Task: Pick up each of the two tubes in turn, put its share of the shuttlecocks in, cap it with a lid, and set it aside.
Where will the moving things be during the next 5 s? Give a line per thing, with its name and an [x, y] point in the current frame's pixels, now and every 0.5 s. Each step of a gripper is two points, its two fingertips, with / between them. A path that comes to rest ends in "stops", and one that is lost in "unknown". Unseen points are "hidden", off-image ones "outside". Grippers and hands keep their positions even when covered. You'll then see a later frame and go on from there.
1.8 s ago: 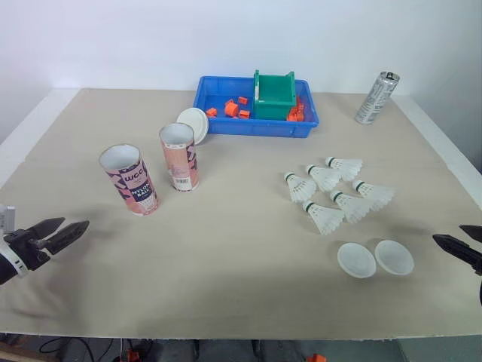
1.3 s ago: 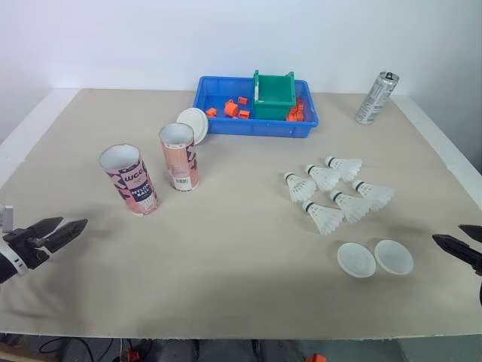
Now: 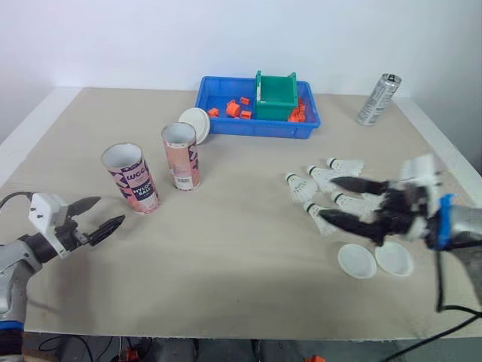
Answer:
pink and navy shuttlecock tube: [130, 179] [133, 176] [136, 170] [138, 168] [136, 173] [145, 194] [166, 219] [176, 220] [181, 221] stops
white shuttlecock: [324, 217] [324, 217] [324, 217] [324, 217] [324, 217] [324, 217] [324, 217] [324, 217] [324, 217] [323, 216] [315, 204]
left gripper: [101, 198]/[125, 216] [125, 183]/[147, 202] [140, 173]/[166, 187] [142, 170]/[166, 184] [147, 178]/[161, 193] [155, 202]/[157, 222] [165, 224]/[162, 250] [172, 225]/[169, 250] [177, 225]/[174, 250] stops
right gripper: [330, 180]/[318, 213] [283, 179]/[272, 216] [270, 187]/[258, 223] [272, 187]/[258, 222] [284, 192]/[267, 225] [312, 206]/[292, 236] [338, 220]/[314, 246] [338, 221]/[314, 243] [336, 221]/[311, 241] [329, 222]/[313, 229] [321, 216]/[312, 218]

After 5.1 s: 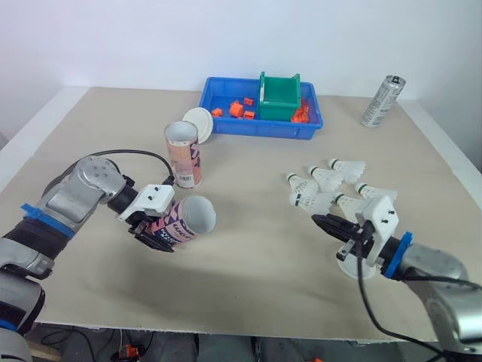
white shuttlecock: [313, 201] [243, 195] [218, 206] [193, 218] [190, 220] [191, 219] [190, 219] [190, 219] [190, 219] hidden hidden
white shuttlecock: [302, 187] [302, 187] hidden hidden [302, 187] [302, 187] [291, 182] [266, 186] [231, 195] [204, 211] [195, 218]
right gripper: [319, 214]/[311, 216] [255, 204]/[250, 210] [248, 186]/[246, 207] [241, 167]/[242, 204] [305, 182]/[285, 203] [300, 192]/[280, 206] [294, 189]/[284, 195] [277, 194]/[273, 198] [249, 201]/[246, 207] [238, 188]/[238, 214] [322, 192]/[310, 218]

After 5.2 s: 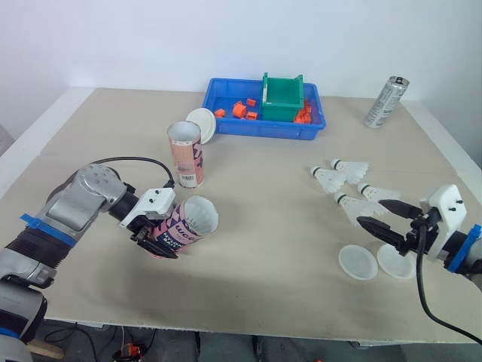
white shuttlecock: [352, 207] [352, 207] [359, 209] [324, 199] [289, 188] [247, 198] [205, 215] [201, 216] [200, 215] [200, 216] [203, 213]
right gripper: [378, 201]/[356, 219] [367, 219]/[347, 232] [362, 212]/[343, 220] [329, 205]/[317, 212] [297, 198]/[291, 204] [258, 202]/[258, 213] [225, 202]/[233, 235] [214, 208]/[220, 230] [203, 216]/[206, 220] [191, 219]/[193, 223] [197, 201]/[200, 206]

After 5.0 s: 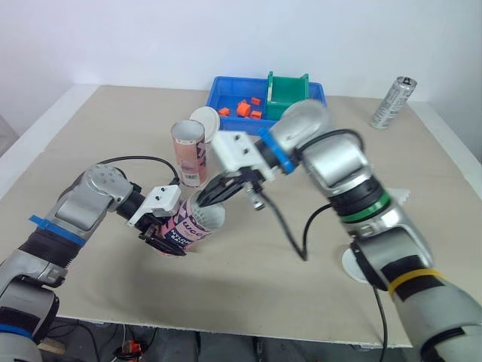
pink and navy shuttlecock tube: [192, 222] [206, 207] [255, 224] [274, 222] stops
white shuttlecock: [203, 213] [213, 195] [261, 208] [279, 210] [277, 210] [277, 210] [277, 209] [276, 209] hidden hidden hidden
translucent white round lid: [357, 262] [357, 262] [357, 262] [357, 262] [357, 262] [361, 259] [348, 245] [305, 185] [278, 200] [282, 204] [279, 204]
left gripper: [190, 228]/[186, 254] [212, 219]/[210, 243] [264, 233]/[266, 256] [282, 230]/[285, 253] [281, 230]/[285, 253] [280, 229]/[283, 252] [279, 229]/[283, 251] [278, 229]/[281, 252] [277, 230]/[279, 253] stops
right gripper: [197, 201]/[200, 206] [284, 158]/[285, 169] [343, 193]/[349, 225] [355, 220]/[364, 255] [354, 231]/[362, 263] [351, 239]/[354, 248] [339, 225]/[340, 230] [297, 161]/[298, 167] [263, 179]/[265, 185] [268, 185]/[271, 189] [253, 165]/[265, 192]

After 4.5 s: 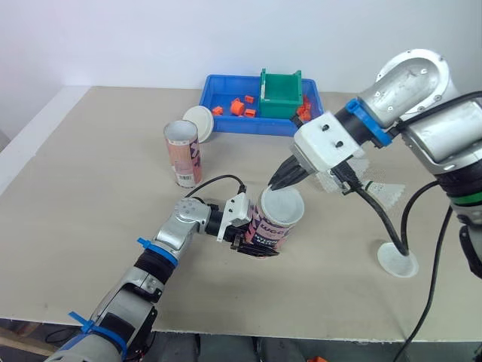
pink and navy shuttlecock tube: [273, 221] [271, 222] [269, 222] [267, 222] [265, 221] [263, 218] [260, 223] [257, 223] [254, 221] [249, 216] [271, 200]
translucent white round lid: [282, 204] [279, 204] [275, 204] [273, 204] [272, 204] [268, 201] [264, 206] [260, 205] [256, 203] [250, 197] [275, 178]
left gripper: [277, 230]/[279, 253] [275, 230]/[277, 253] [272, 231]/[275, 253] [271, 230]/[274, 252] [271, 229]/[273, 251] [272, 227]/[274, 249] [262, 218]/[263, 254] [224, 204]/[226, 241] [198, 191]/[198, 230] [196, 199]/[195, 240] [209, 194]/[211, 233]
right gripper: [268, 185]/[271, 189] [253, 165]/[265, 192] [242, 154]/[261, 195] [249, 176]/[261, 200] [256, 197]/[261, 205] [299, 159]/[299, 192] [306, 184]/[301, 222] [297, 202]/[291, 238] [271, 214]/[263, 249] [254, 211]/[245, 246] [271, 197]/[260, 227]

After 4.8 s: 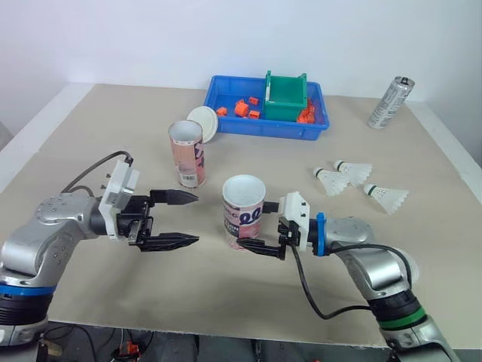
pink and navy shuttlecock tube: [243, 211] [312, 183] [380, 154] [448, 126] [470, 176] [474, 192] stops
translucent white round lid: [244, 191] [322, 159] [401, 127] [479, 95] hidden hidden hidden hidden hidden hidden hidden
left gripper: [199, 198]/[200, 238] [224, 187]/[228, 225] [250, 175]/[257, 212] [275, 164]/[286, 198] [286, 162]/[300, 195] [286, 162]/[301, 195] [286, 163]/[300, 195] [264, 185]/[276, 217] [202, 196]/[225, 215] [189, 186]/[213, 199] [189, 173]/[212, 182]
right gripper: [246, 207]/[236, 241] [308, 181]/[295, 207] [371, 156]/[354, 173] [434, 130]/[413, 139] [458, 178]/[439, 185] [463, 194]/[436, 203] [468, 209]/[434, 217] [468, 211]/[437, 219] [364, 194]/[342, 214] [323, 188]/[304, 213] [305, 186]/[285, 213]

